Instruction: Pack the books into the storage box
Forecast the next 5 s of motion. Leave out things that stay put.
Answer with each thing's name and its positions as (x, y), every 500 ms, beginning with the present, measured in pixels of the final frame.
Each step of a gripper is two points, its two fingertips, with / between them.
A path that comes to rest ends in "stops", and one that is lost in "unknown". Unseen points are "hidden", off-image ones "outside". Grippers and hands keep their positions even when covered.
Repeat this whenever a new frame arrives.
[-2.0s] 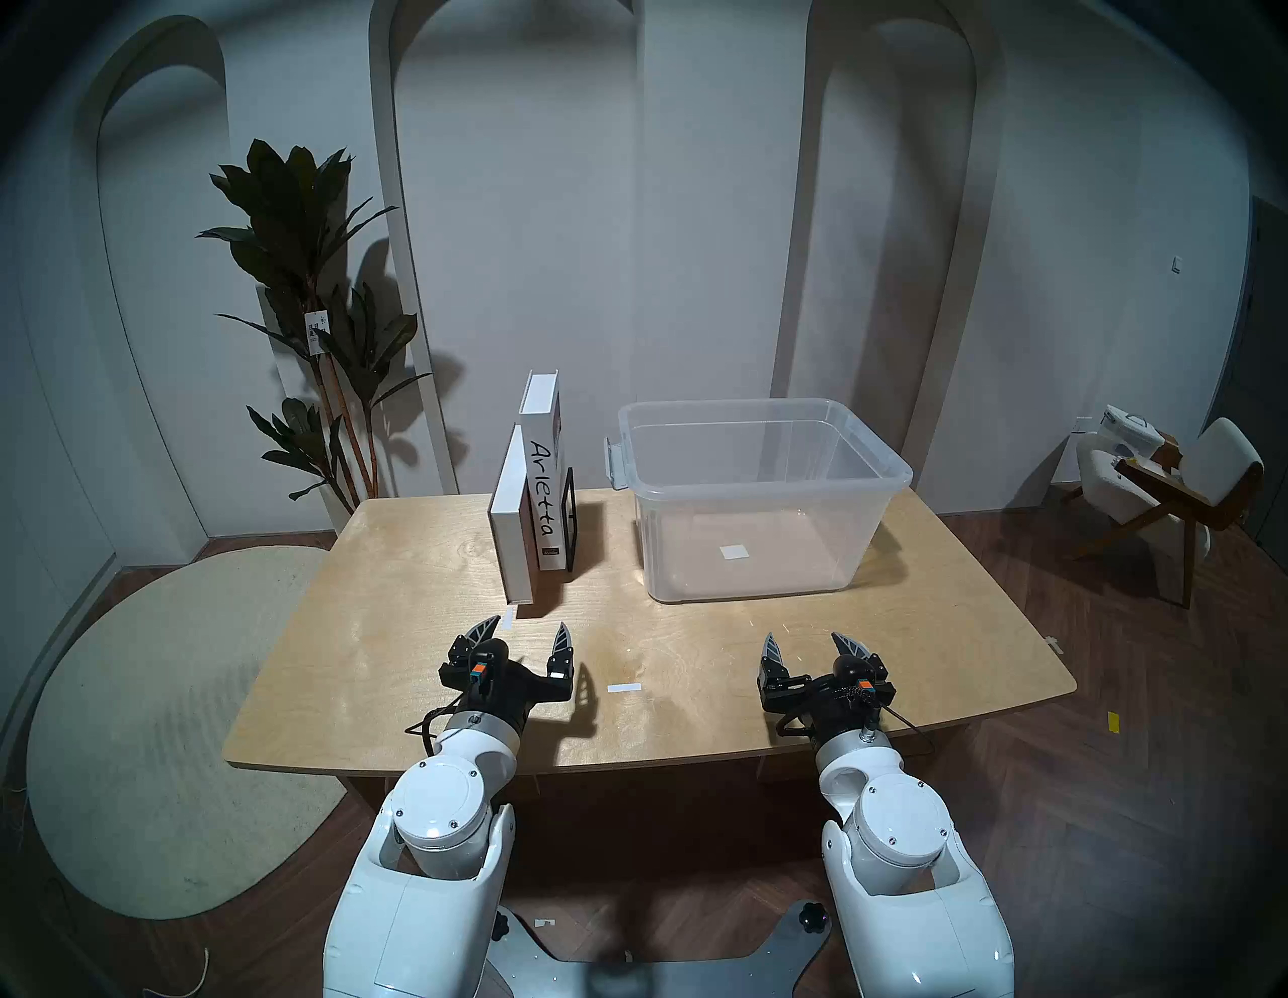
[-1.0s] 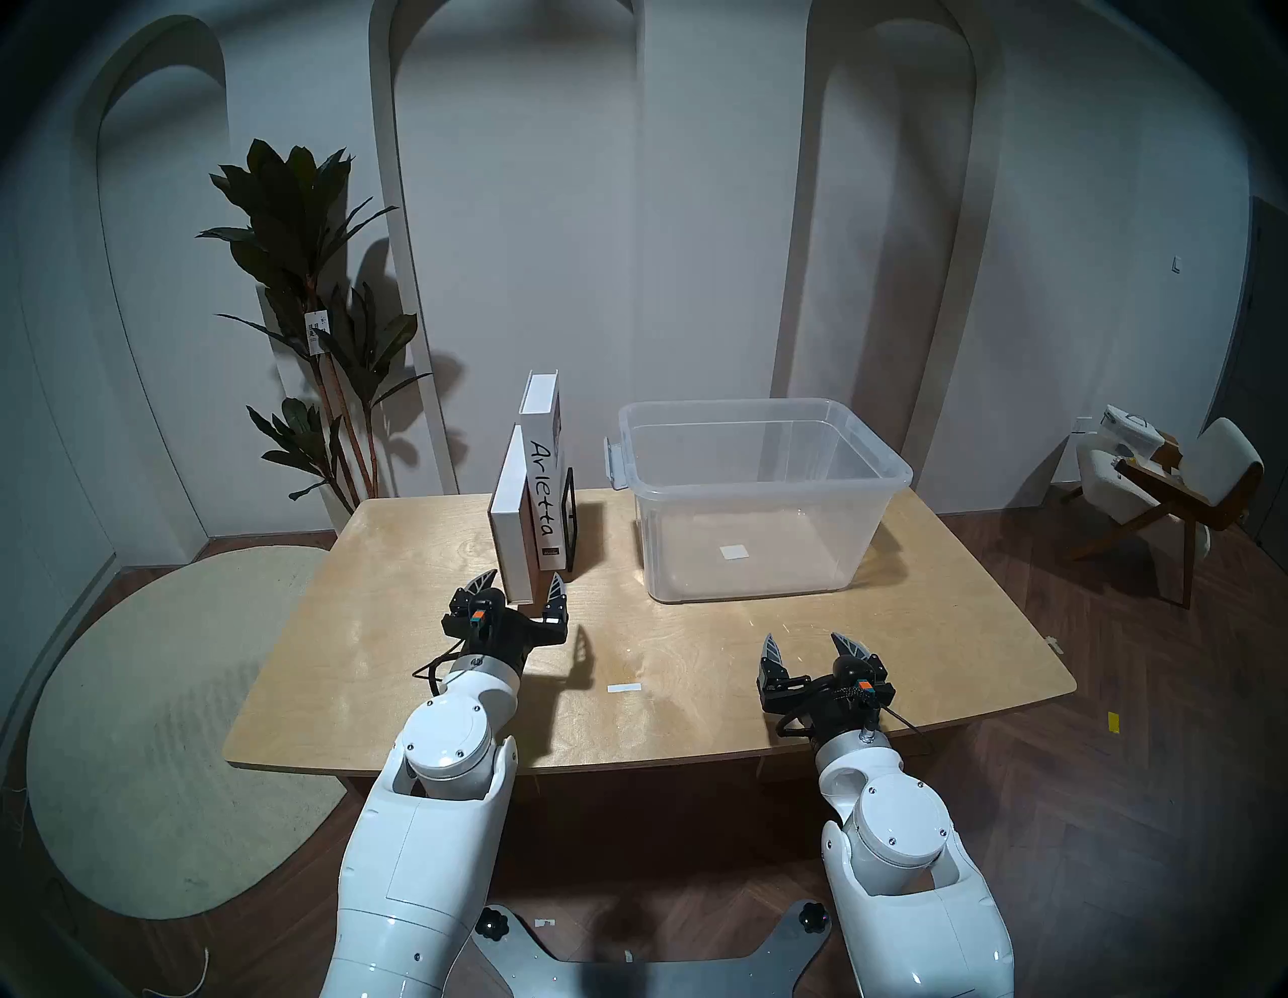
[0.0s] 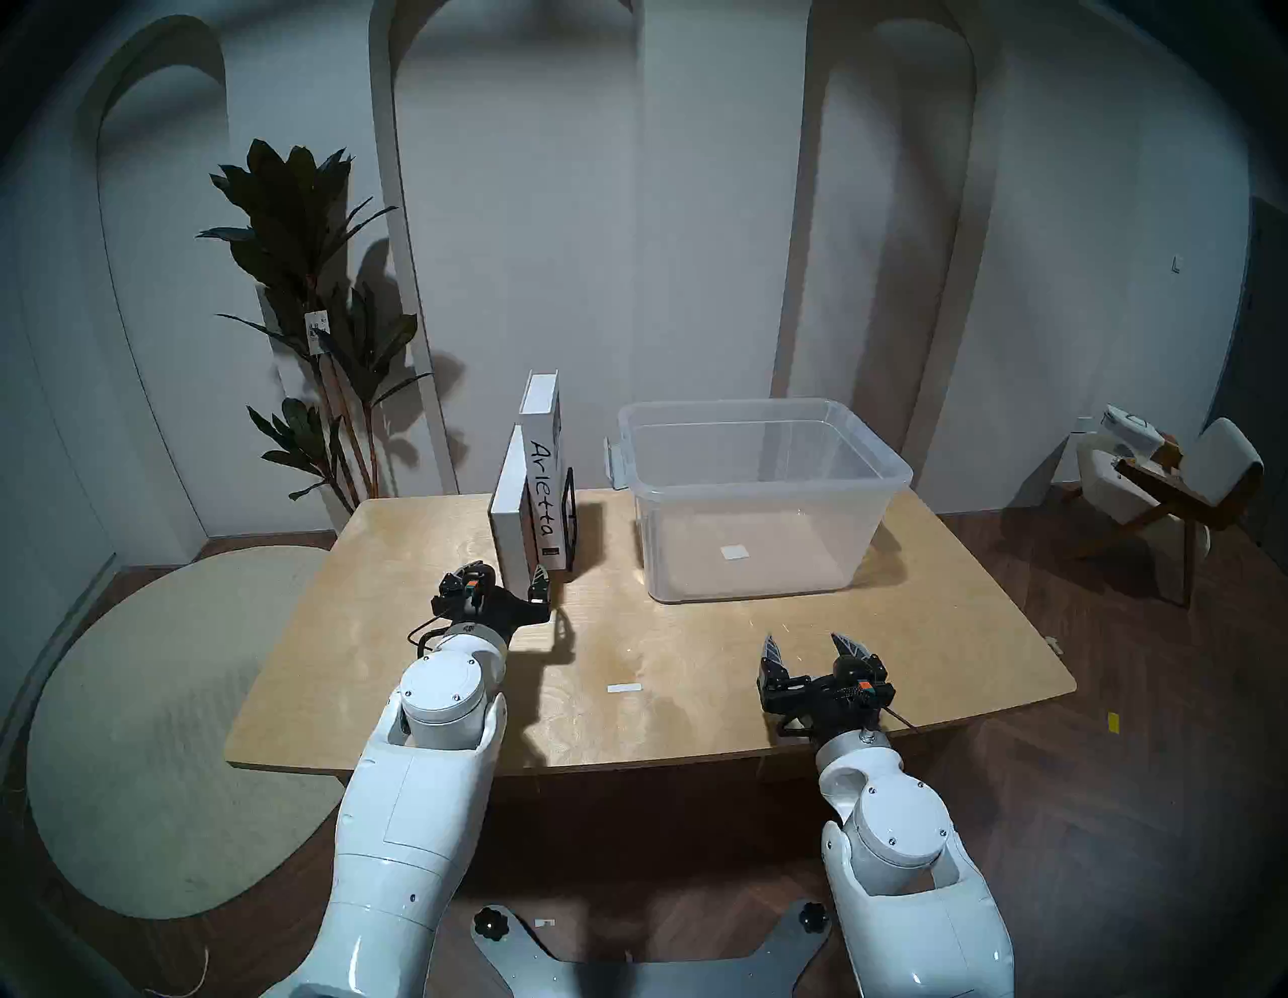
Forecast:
pink book: (515, 513) (508, 507) (501, 501) (502, 473) (512, 415) (524, 358) (576, 326) (675, 350) (742, 383) (761, 399) (781, 414)
robot's left gripper: (484, 555)/(538, 558) (473, 539)/(525, 541) (497, 530)/(517, 532) (478, 505)/(498, 507) (490, 454)/(512, 459) (473, 399)/(496, 406) (523, 350)/(544, 367) (621, 361)/(631, 384) (679, 379)/(680, 402) (700, 391)/(698, 412) (732, 399)/(728, 420)

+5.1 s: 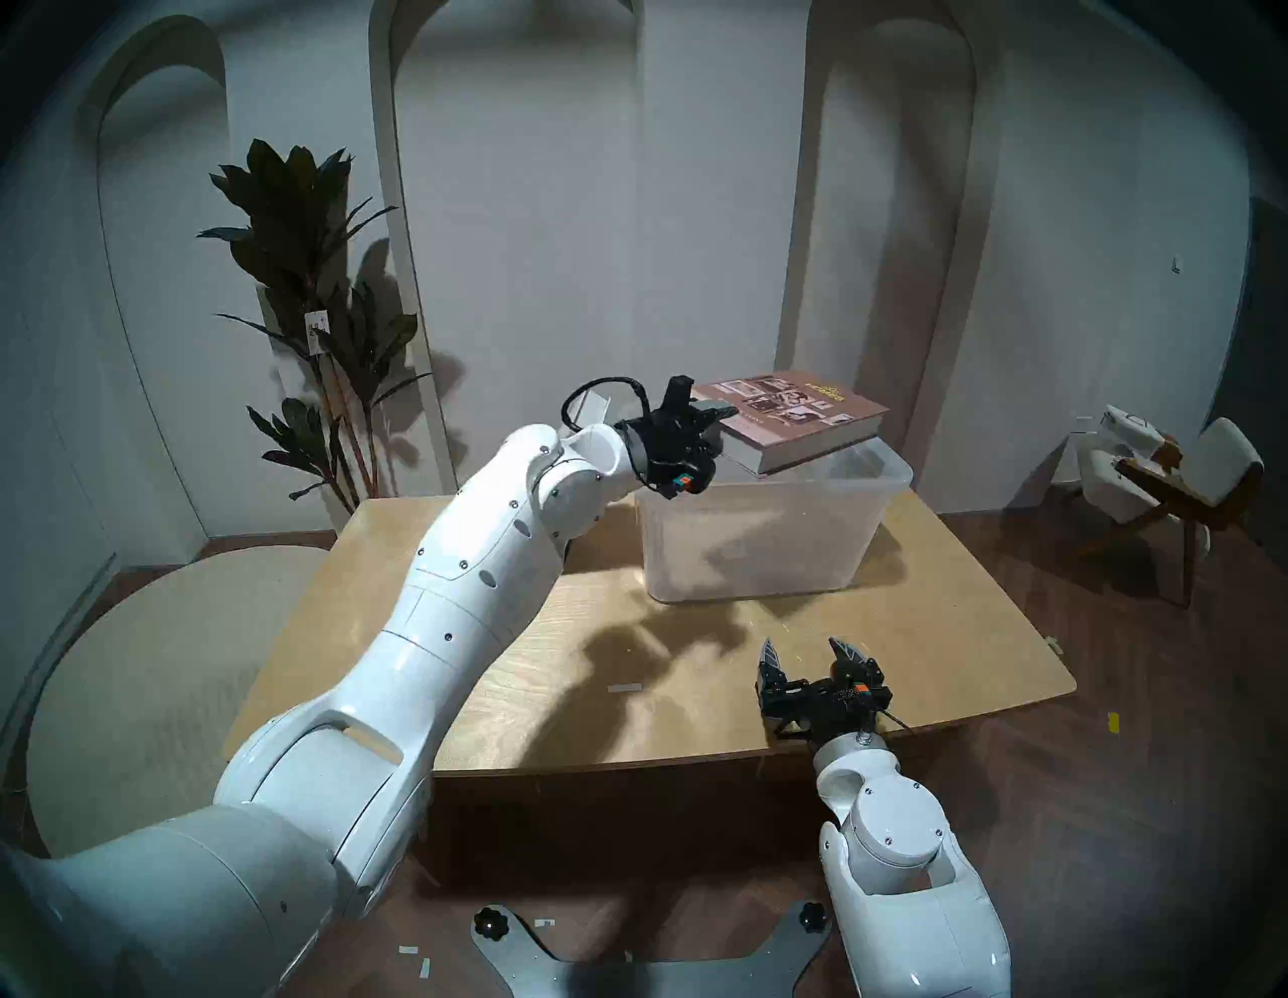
pink book: (785, 416) (763, 444) (727, 502) (710, 531) (717, 545) stops
robot's left gripper: (734, 399)/(730, 420) (728, 396)/(723, 416) (697, 385)/(672, 432) (663, 292)/(643, 342) (568, 247)/(566, 303) (471, 300)/(484, 352) (433, 326)/(459, 375) (409, 339)/(443, 386) (391, 346)/(431, 390) (377, 349)/(420, 392) (363, 347)/(409, 389)
robot's right gripper: (828, 626)/(769, 627) (828, 625)/(769, 627) (828, 624)/(769, 626) (829, 624)/(769, 625) (821, 625)/(762, 627) (732, 629)/(673, 644) (665, 609)/(606, 632) (627, 589)/(568, 610) (603, 572)/(545, 585) (592, 557)/(535, 559) (571, 544)/(516, 538)

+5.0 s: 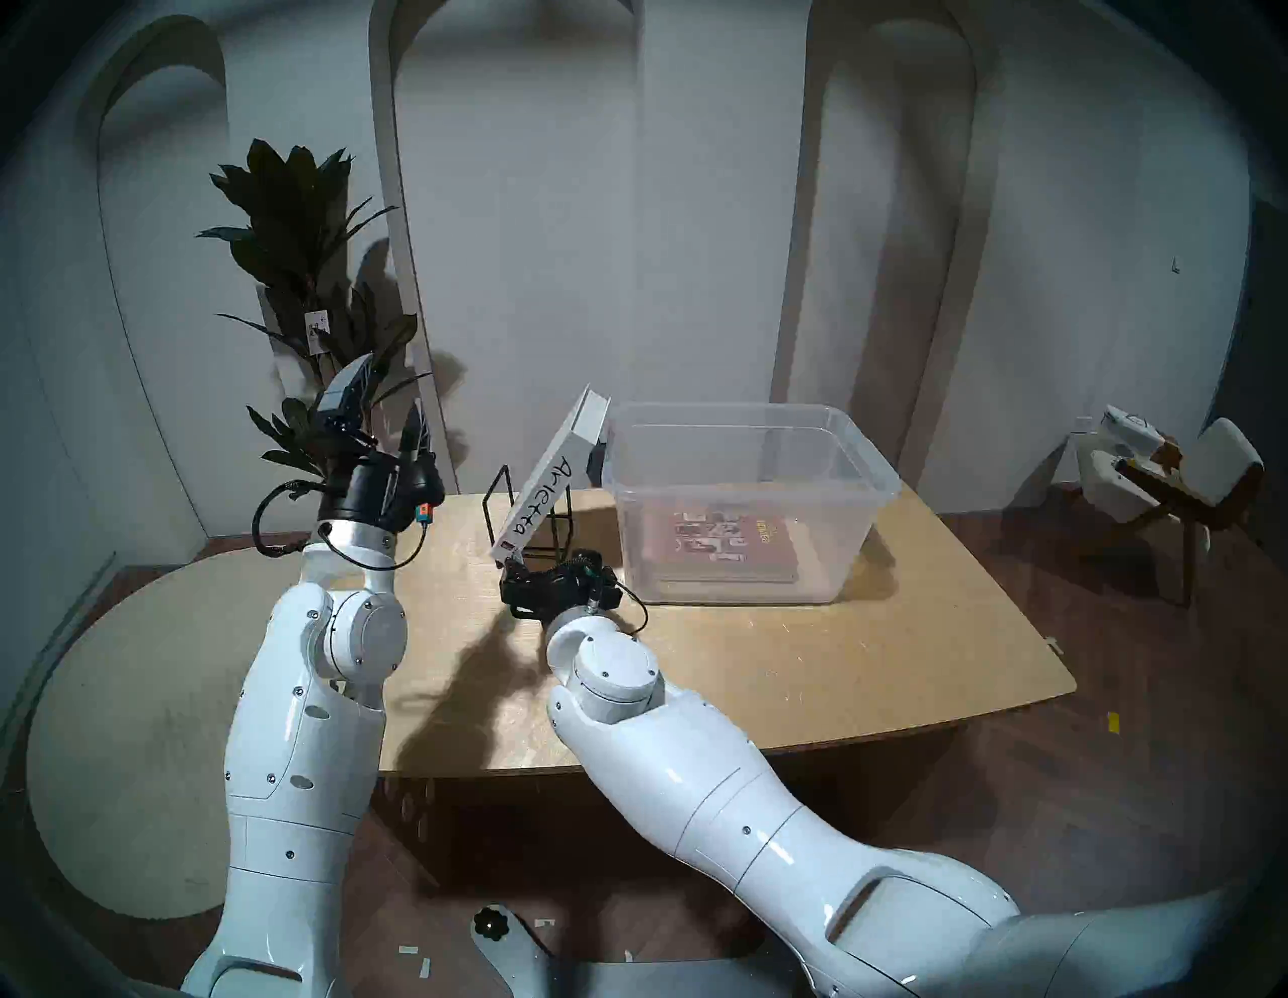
robot's left gripper: (363, 347)/(409, 389) (353, 346)/(400, 388) (335, 342)/(383, 384) (323, 338)/(370, 381) (337, 344)/(382, 388) (349, 349)/(393, 393) (346, 351)/(390, 394) stops
robot's right gripper: (571, 544)/(516, 538) (559, 537)/(506, 525) (561, 541)/(511, 523) (549, 525)/(497, 509) (554, 503)/(502, 490) (559, 494)/(506, 485) (555, 484)/(502, 478) (557, 483)/(504, 479) (558, 482)/(511, 479) (549, 480)/(522, 477) (534, 477)/(513, 477)

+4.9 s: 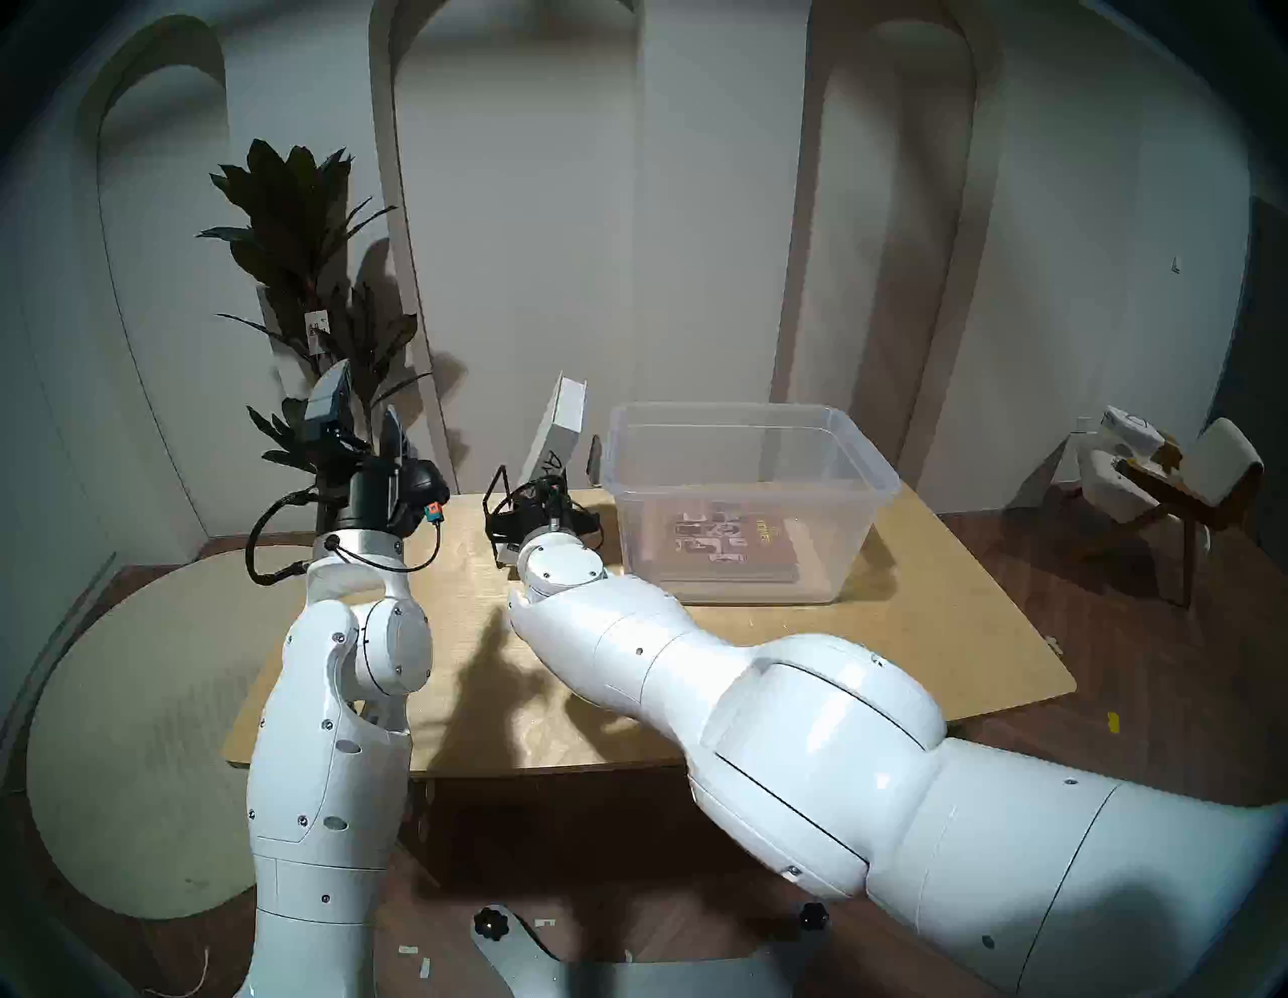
white Arletta book: (545, 467) (529, 461) (515, 439) (513, 394) (528, 345) (572, 316) (638, 316) (634, 304) (692, 320) (714, 346) (712, 336)
robot's left gripper: (336, 353)/(381, 396) (331, 349)/(376, 393) (324, 346)/(369, 391) (312, 344)/(358, 389) (312, 345)/(359, 391) (338, 350)/(384, 396) stops
robot's right gripper: (538, 478)/(516, 477) (522, 473)/(503, 475) (508, 453)/(490, 456) (506, 412)/(487, 413) (515, 362)/(496, 357) (565, 323)/(550, 310) (627, 337)/(614, 324) (625, 327)/(612, 312) (680, 335)/(673, 319) (707, 359)/(704, 341) (714, 348)/(709, 330)

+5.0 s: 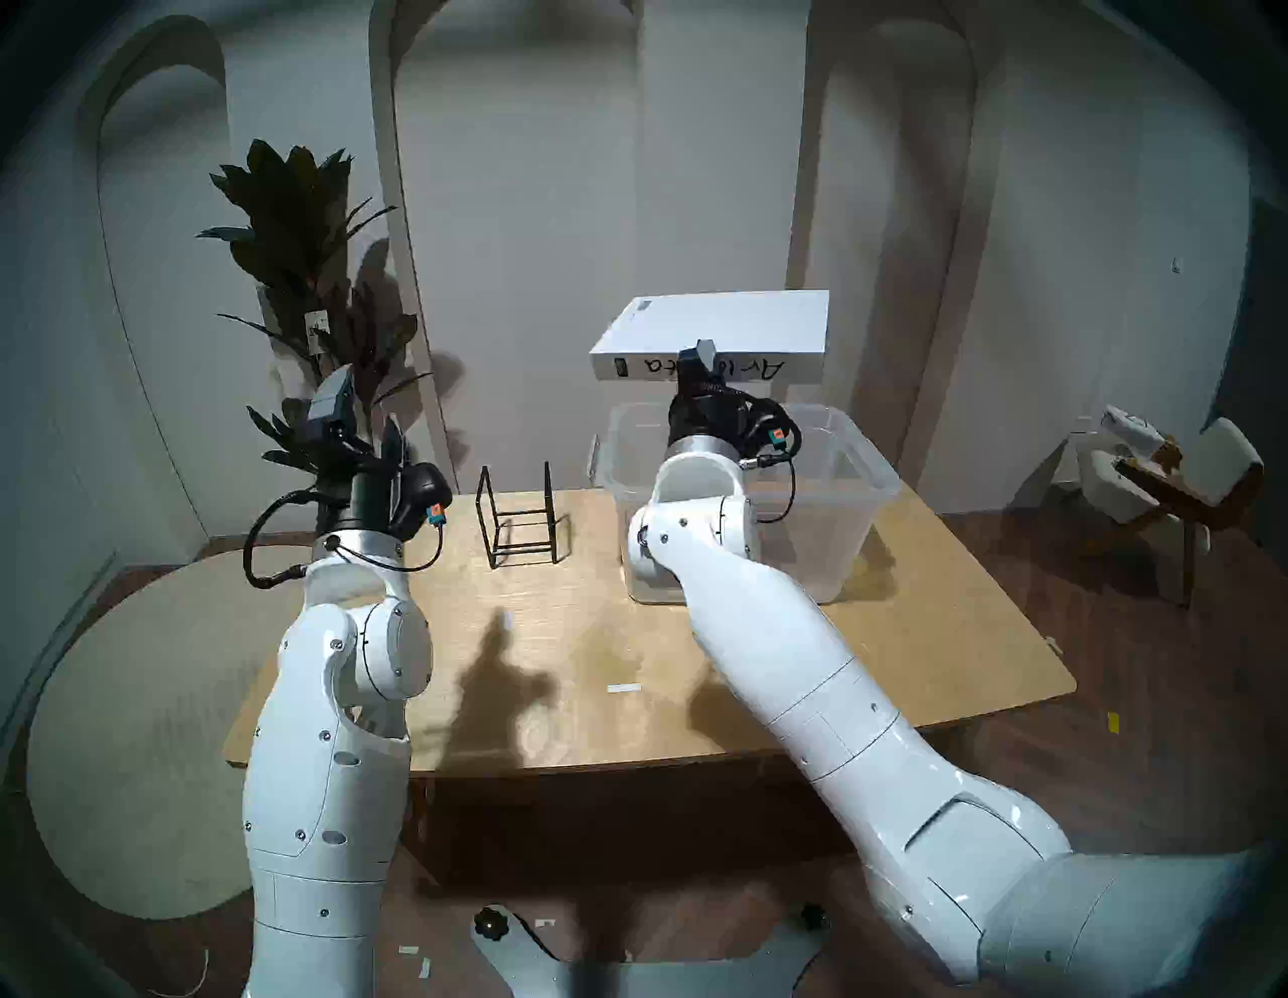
white Arletta book: (712, 336) (718, 348) (743, 392) (751, 457) (745, 537) stops
robot's right gripper: (714, 348)/(709, 330) (722, 355)/(713, 339) (751, 388)/(741, 374) (775, 419)/(763, 406) (794, 457)/(750, 418) (846, 405)/(785, 386) (949, 359)/(881, 353) (992, 342)/(927, 343) (1001, 349)/(942, 360) (1017, 343)/(956, 357) (1008, 351)/(944, 363)

